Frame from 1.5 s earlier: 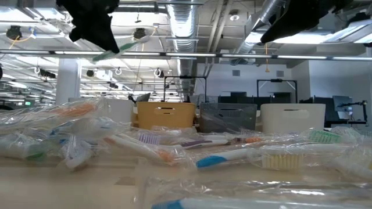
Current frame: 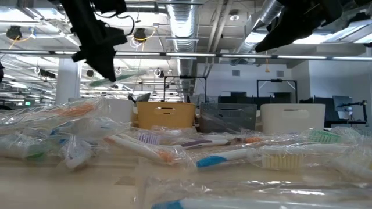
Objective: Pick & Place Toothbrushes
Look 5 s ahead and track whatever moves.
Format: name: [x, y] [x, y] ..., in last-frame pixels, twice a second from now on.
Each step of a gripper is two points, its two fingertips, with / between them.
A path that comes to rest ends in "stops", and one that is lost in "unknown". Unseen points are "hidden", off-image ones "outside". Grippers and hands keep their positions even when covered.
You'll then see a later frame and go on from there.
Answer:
robot's left gripper: [112, 82]/[112, 82] [103, 98]/[103, 98] [100, 103]/[101, 103] [98, 117]/[99, 116] [100, 123]/[103, 122] [103, 119]/[109, 117] [113, 84]/[118, 80] [124, 71]/[128, 65] [130, 69]/[134, 63] [132, 68]/[135, 62] [134, 62]/[137, 56]

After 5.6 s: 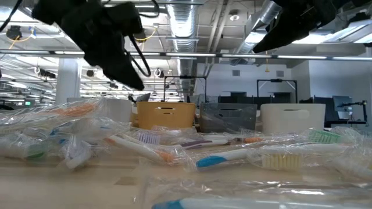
blue wrapped toothbrush: [150, 134] [150, 134] [150, 134] [150, 134] [149, 134] [151, 109] [153, 67] [158, 37] [176, 67] [169, 88] [163, 99]
robot's left gripper: [143, 90]/[141, 86] [150, 111]/[146, 110] [151, 128]/[148, 129] [150, 136]/[147, 138] [149, 143]/[147, 144] [153, 122]/[153, 122] [155, 50]/[155, 49] [168, 37]/[168, 36] [184, 67]/[184, 67] [175, 89]/[175, 88] [171, 98]/[171, 98]

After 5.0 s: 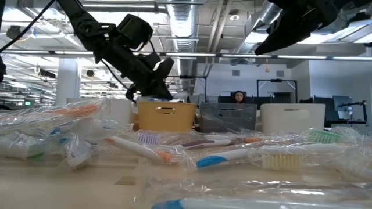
yellow bin: [166, 117] [166, 117] [162, 117] [161, 117] stops
robot's left gripper: [171, 98]/[171, 98] [171, 103]/[172, 103] [168, 108]/[168, 108] [168, 111]/[169, 111] [167, 111]/[169, 111] [166, 112]/[170, 109] [173, 93]/[177, 90] [177, 36]/[179, 30] [162, 40]/[160, 33] [145, 31]/[141, 23] [155, 36]/[151, 30]
robot's right gripper: [256, 54]/[256, 54] [256, 54]/[256, 54] [256, 54]/[256, 54] [256, 54]/[256, 54] [256, 54]/[256, 54] [256, 54]/[256, 54] [256, 54]/[256, 54] [271, 47]/[267, 48] [306, 41]/[296, 49] [312, 71]/[299, 76] [313, 123]/[303, 122]

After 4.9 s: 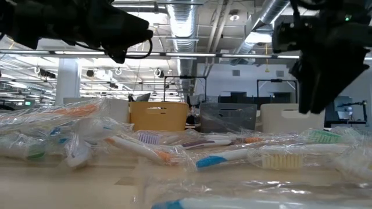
orange wrapped toothbrush: [302, 139] [302, 139] [302, 139] [305, 139] [307, 139] [309, 138] [314, 126] [318, 92] [318, 65] [309, 66] [301, 79]
robot's left gripper: [152, 34]/[148, 27] [166, 48]/[164, 45] [171, 43]/[169, 40] [174, 35]/[171, 32] [174, 36]/[171, 32] [174, 39]/[171, 35] [173, 42]/[171, 39] [173, 43]/[170, 39] [173, 45]/[170, 41] [172, 48]/[170, 44] [172, 48]/[170, 44]
robot's right gripper: [314, 115]/[303, 115] [304, 133]/[299, 131] [300, 132]/[297, 131] [307, 142]/[304, 140] [310, 152]/[308, 150] [310, 152]/[310, 152] [314, 134]/[314, 134] [314, 96]/[314, 96] [313, 66]/[313, 66] [304, 69]/[304, 69] [281, 88]/[281, 88]

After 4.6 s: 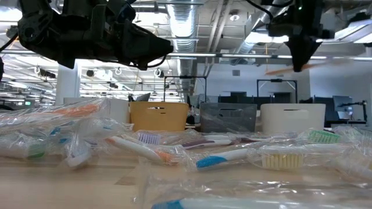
orange wrapped toothbrush: [307, 67] [300, 83] [293, 98] [289, 107] hidden hidden hidden hidden hidden hidden hidden
robot's right gripper: [296, 72]/[297, 72] [279, 88]/[280, 88] [277, 102]/[277, 102] [281, 112]/[281, 111] [284, 120]/[285, 120] [283, 123]/[284, 123] [277, 122]/[282, 123] [271, 119]/[283, 120] [265, 94]/[273, 96] [258, 67]/[261, 72] [243, 63]/[240, 68]

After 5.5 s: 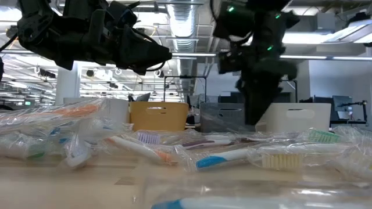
robot's right gripper: [250, 126]/[247, 126] [250, 139]/[248, 137] [243, 145]/[241, 142] [242, 143]/[240, 141] [243, 133]/[241, 130] [247, 134]/[245, 132] [246, 140]/[244, 137] [244, 143]/[242, 141] [244, 143]/[243, 142] [244, 142]/[244, 142] [249, 138]/[249, 138]

